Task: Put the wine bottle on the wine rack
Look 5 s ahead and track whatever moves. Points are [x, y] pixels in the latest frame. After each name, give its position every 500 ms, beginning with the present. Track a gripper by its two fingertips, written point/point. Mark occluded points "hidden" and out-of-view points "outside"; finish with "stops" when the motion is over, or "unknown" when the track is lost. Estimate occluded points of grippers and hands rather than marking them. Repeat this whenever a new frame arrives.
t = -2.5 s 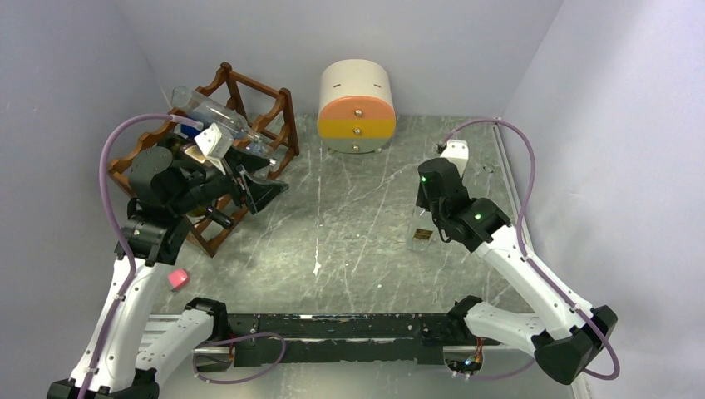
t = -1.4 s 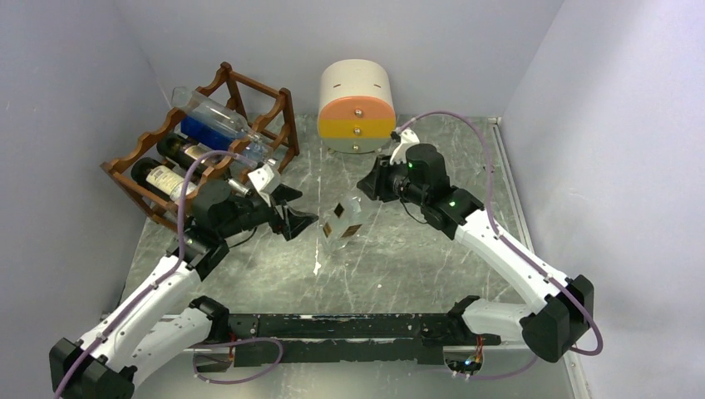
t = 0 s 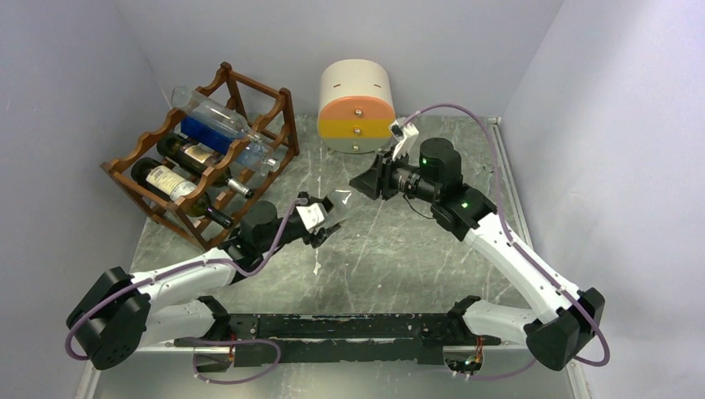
square clear bottle with black and gold label: [335, 207] [339, 184] [337, 173] [336, 167] [331, 163] [324, 154] [325, 141] [316, 121] [293, 99] [242, 109] [220, 123]
robot's left gripper: [330, 203]/[340, 225] [332, 174]/[338, 198] [335, 147]/[333, 168] [337, 150]/[330, 169] [333, 147]/[325, 166] [329, 139]/[322, 163] [319, 128]/[318, 155] [298, 112]/[315, 146] [185, 68]/[237, 74] [143, 87]/[180, 72] [145, 118]/[174, 97]
robot's right gripper: [351, 181]/[358, 178] [365, 177]/[386, 164] [372, 184]/[393, 168] [356, 202]/[372, 189] [356, 207]/[364, 200] [352, 206]/[360, 199] [350, 197]/[358, 190] [349, 176]/[359, 171] [313, 152]/[322, 147] [269, 158]/[277, 152] [251, 167]/[258, 160]

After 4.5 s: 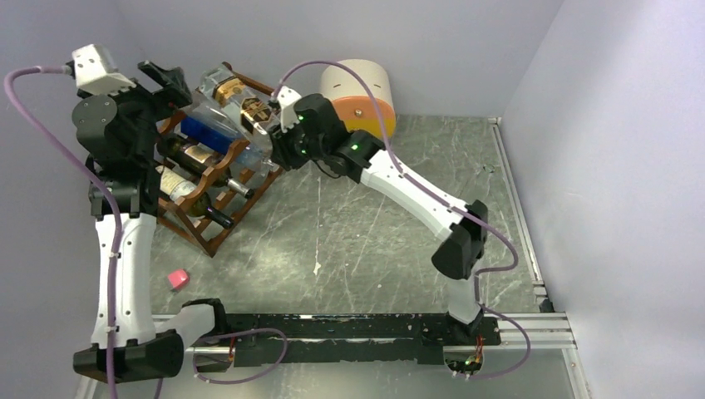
square clear bottle with black and gold label: [243, 108] [221, 123] [209, 126] [198, 134] [195, 133] [191, 131] [188, 136] stops
robot's left gripper: [143, 83]/[181, 69] [146, 116]/[175, 96] [179, 141]/[202, 122] [193, 161]/[211, 140] [198, 152]/[208, 136] [190, 148]/[198, 131] [179, 150]/[185, 130] [180, 151]/[186, 131] [176, 155]/[185, 130] [152, 155]/[169, 127] [128, 143]/[157, 119]
robot's right gripper: [272, 157]/[280, 151] [251, 166]/[258, 159] [240, 169]/[246, 162] [234, 176]/[240, 168] [231, 177]/[237, 170] [217, 167]/[233, 149] [227, 157]/[251, 132] [243, 162]/[267, 137] [245, 161]/[268, 136] [248, 162]/[272, 137] [260, 149]/[287, 130]

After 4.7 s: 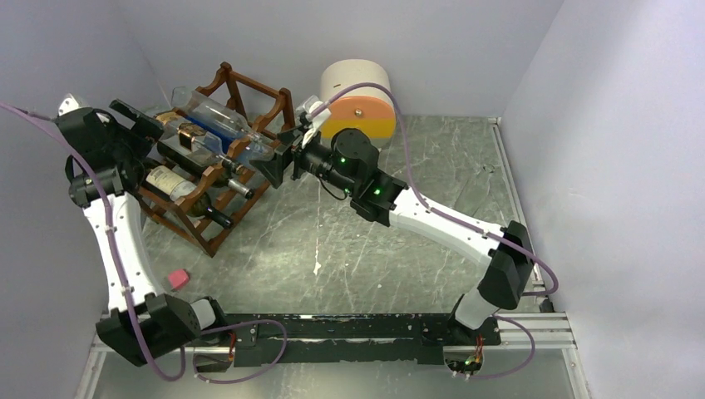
round clear unlabelled wine bottle: [473, 187] [473, 187] [473, 187] [473, 187] [473, 187] [465, 193] [442, 198] [395, 197] [373, 196] [368, 194] [366, 191]
robot's left gripper: [136, 151]/[159, 123] [158, 133]/[190, 120] [227, 141]/[256, 156] [239, 150]/[265, 172] [247, 161]/[271, 190] [247, 164]/[271, 195] [269, 166]/[284, 193] [332, 193]/[341, 217] [350, 191]/[366, 220] [356, 186]/[372, 215] [362, 192]/[370, 208]
robot's right gripper: [251, 159]/[276, 135] [276, 135]/[302, 122] [301, 142]/[326, 135] [396, 116]/[430, 120] [476, 140]/[506, 156] [483, 170]/[496, 177] [458, 167]/[467, 170] [418, 172]/[425, 174] [404, 172]/[410, 173] [402, 171]/[408, 172] [398, 173]/[403, 173]

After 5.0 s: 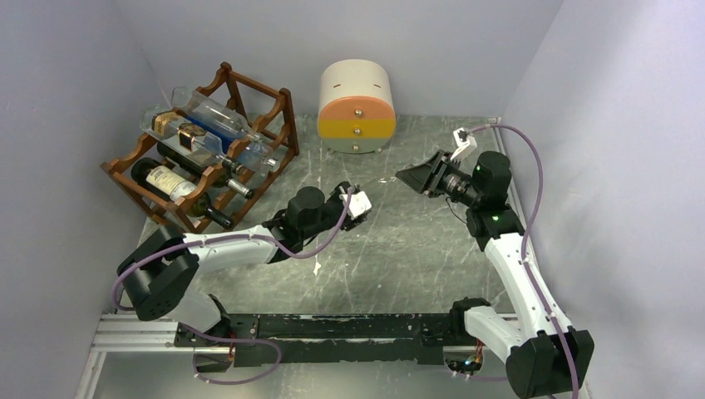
round clear unlabelled wine bottle: [366, 191] [347, 196] [330, 201] [325, 203] [323, 203] [322, 200] [327, 187] [350, 152] [352, 129] [302, 118] [243, 111]
robot's left gripper: [362, 191]/[370, 208] [353, 177]/[357, 198] [337, 182]/[338, 202] [335, 187]/[333, 207] [338, 186]/[335, 204] [340, 186]/[337, 204] [342, 171]/[342, 201] [328, 157]/[342, 191] [263, 103]/[298, 115] [203, 111]/[236, 105] [184, 127]/[211, 112]
robot's right gripper: [398, 173]/[404, 174] [380, 181]/[398, 170] [358, 222]/[374, 202] [361, 225]/[367, 217] [354, 234]/[364, 217] [351, 234]/[361, 217] [349, 220]/[362, 205] [363, 191]/[381, 180] [357, 178]/[376, 167] [311, 162]/[328, 150] [259, 158]/[273, 143]

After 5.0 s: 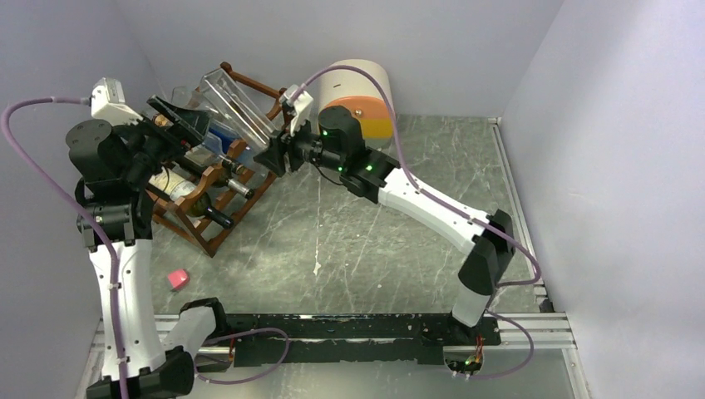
round clear unlabelled wine bottle: [238, 110] [218, 115] [197, 119] [186, 120] [158, 122] [157, 142] [158, 159] [158, 164] stops
robot's left gripper: [185, 127]/[210, 112] [212, 137]/[226, 123] [206, 137]/[213, 127] [195, 138]/[203, 125] [161, 137]/[174, 120] [149, 163]/[161, 145] [155, 169]/[167, 151] [158, 173]/[168, 155] [156, 174]/[164, 155] [145, 180]/[159, 152] [129, 185]/[152, 157]
robot's right gripper: [256, 156]/[270, 142] [236, 160]/[248, 145] [219, 167]/[230, 151] [213, 170]/[226, 151] [224, 167]/[245, 141] [254, 164]/[278, 138] [270, 173]/[294, 147] [275, 176]/[299, 150] [277, 179]/[300, 154] [277, 180]/[300, 156] [292, 178]/[318, 155]

